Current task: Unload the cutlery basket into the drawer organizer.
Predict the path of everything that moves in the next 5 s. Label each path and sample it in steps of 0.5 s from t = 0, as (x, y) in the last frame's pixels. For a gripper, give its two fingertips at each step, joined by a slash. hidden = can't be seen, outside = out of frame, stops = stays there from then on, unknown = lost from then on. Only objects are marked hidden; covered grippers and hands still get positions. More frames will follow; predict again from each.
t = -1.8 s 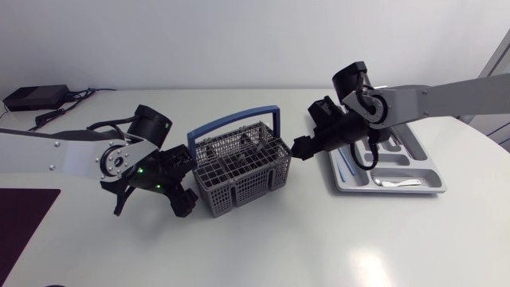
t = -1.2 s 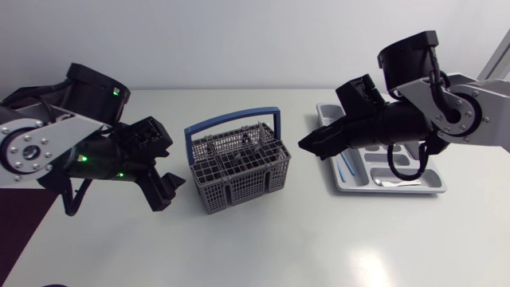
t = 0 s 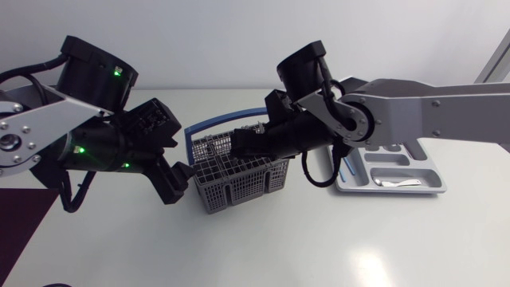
small silver spoon: (238, 168) (238, 168) (238, 168) (238, 168) (239, 167) (240, 162) (243, 149) (283, 141) (349, 145) (404, 171) (401, 182)
robot's left gripper: (176, 150)/(198, 184) (175, 151)/(197, 184) (178, 153)/(200, 185) (182, 155)/(203, 187) (182, 157)/(203, 188) (184, 157)/(205, 189) (186, 159)/(206, 191) (186, 160)/(206, 192) (188, 161)/(208, 193) (190, 161)/(209, 194) (203, 160)/(222, 193)
robot's right gripper: (229, 154)/(257, 155) (222, 150)/(244, 154) (231, 156)/(245, 159) (231, 156)/(241, 159) (234, 161)/(236, 162) (235, 150)/(235, 150) (235, 135)/(235, 135) (244, 115)/(244, 115) (344, 145)/(344, 145) (399, 162)/(399, 162) (396, 174)/(408, 170)

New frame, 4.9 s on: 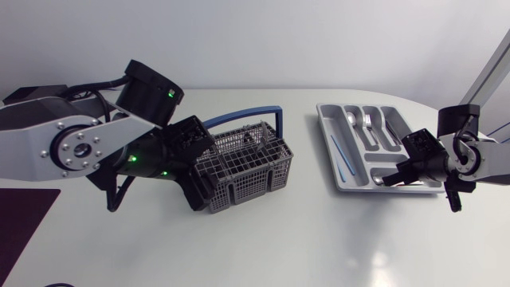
gray cutlery basket with blue handle: (241, 163) (241, 163) (241, 163) (240, 163) (240, 163) (236, 167) (231, 172) stops
silver fork: (261, 147) (261, 147) (260, 148) (258, 148) (256, 149) (257, 143) (258, 136) (262, 135) (267, 139) (273, 143) (270, 149)
robot's left gripper: (200, 160)/(219, 194) (212, 151)/(233, 182) (221, 152)/(242, 181) (221, 151)/(242, 180) (222, 152)/(243, 181) (222, 153)/(243, 182) (219, 147)/(240, 179) (216, 151)/(237, 184) (233, 171)/(242, 215) (250, 181)/(251, 209) (249, 208)/(248, 213)
robot's right gripper: (400, 172)/(403, 171) (359, 157)/(385, 145) (279, 150)/(302, 137) (261, 146)/(279, 139) (258, 137)/(261, 136) (255, 119)/(255, 119) (263, 109)/(263, 109) (273, 102)/(273, 102) (294, 105)/(294, 105) (287, 112)/(287, 112) (281, 120)/(281, 120)

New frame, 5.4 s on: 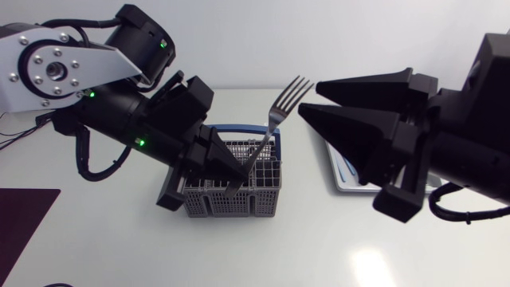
silver fork: (268, 136) (280, 100) (282, 97) (283, 91) (288, 90) (337, 96) (387, 104) (395, 109) (390, 117) (384, 122) (381, 132)
robot's left gripper: (245, 187)/(245, 190) (261, 146)/(262, 148) (263, 136)/(264, 138) (264, 134)/(265, 136) (262, 128)/(266, 134) (230, 99)/(257, 136) (222, 117)/(245, 158) (214, 134)/(233, 178) (211, 138)/(229, 184) stops
robot's right gripper: (294, 108)/(313, 87) (291, 108)/(316, 94) (271, 92)/(292, 90) (275, 85)/(278, 85) (275, 83)/(276, 83) (340, 80)/(341, 80) (388, 103)/(389, 103) (393, 107)/(394, 107) (387, 116)/(388, 116) (380, 121)/(381, 121) (372, 131)/(374, 131)

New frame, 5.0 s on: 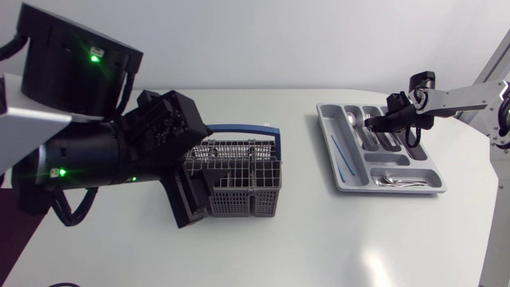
gray cutlery basket with blue handle: (229, 174) (229, 174) (229, 174) (229, 174) (229, 174) (236, 167) (240, 162) (239, 159) stops
robot's left gripper: (212, 139)/(230, 186) (208, 138)/(227, 186) (198, 154)/(215, 200) (202, 171)/(206, 182) (207, 182)/(209, 188) (218, 176)/(220, 181) (224, 171)/(226, 176) (221, 167)/(223, 172) (219, 166)/(221, 170) (208, 160)/(211, 165) (191, 147)/(195, 154)
robot's right gripper: (372, 131)/(374, 131) (373, 107)/(388, 107) (333, 125)/(346, 119) (285, 157)/(285, 157) (271, 177)/(271, 177) (276, 173)/(276, 173) (280, 164)/(280, 164) (276, 166)/(276, 166) (275, 167)/(275, 167) (284, 157)/(284, 157) (306, 142)/(306, 142)

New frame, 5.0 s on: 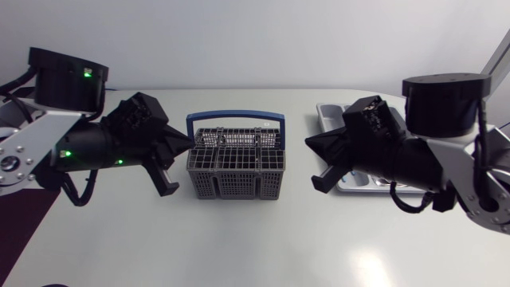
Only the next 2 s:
robot's left gripper: (191, 147)/(195, 154) (141, 123)/(167, 156) (92, 115)/(134, 143) (75, 145)/(121, 165) (68, 175)/(113, 180)
robot's right gripper: (306, 142)/(306, 142) (359, 140)/(382, 126) (392, 152)/(440, 135) (404, 163)/(456, 151) (400, 176)/(446, 174)

